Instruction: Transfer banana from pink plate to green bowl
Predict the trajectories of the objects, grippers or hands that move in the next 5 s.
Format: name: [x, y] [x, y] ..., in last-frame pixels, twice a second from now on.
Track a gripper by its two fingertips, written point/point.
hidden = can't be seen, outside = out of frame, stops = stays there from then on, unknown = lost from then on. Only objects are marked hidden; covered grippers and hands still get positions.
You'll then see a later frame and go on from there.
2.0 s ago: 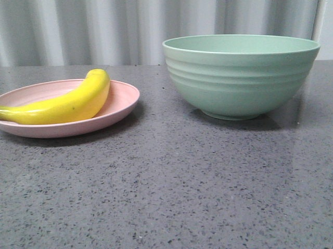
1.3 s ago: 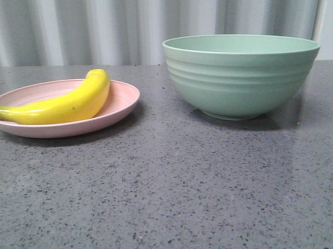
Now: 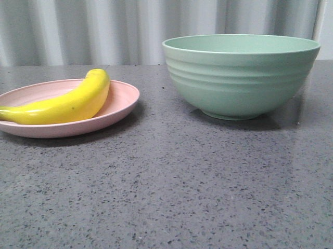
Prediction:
yellow banana: [67, 103] [67, 103] [67, 103] [67, 103] [67, 103] [67, 103] [67, 103] [67, 102] [68, 87] [69, 72] [83, 57]
left gripper: outside outside outside outside outside outside outside [84, 102]/[50, 98] [89, 93]/[56, 85] [94, 84]/[62, 73] [112, 73]/[79, 59]

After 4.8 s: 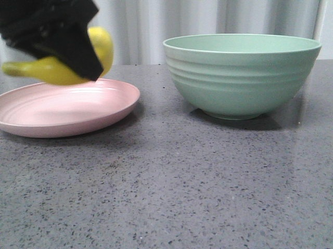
yellow banana: [70, 63] [102, 47] [115, 40] [116, 38] [148, 40] [201, 43] [255, 47] [260, 60] [260, 62] stops
left gripper: [97, 78]/[65, 65] [135, 65]/[99, 50] [151, 60]/[113, 43] [152, 57]/[114, 41] outside outside outside outside outside outside outside

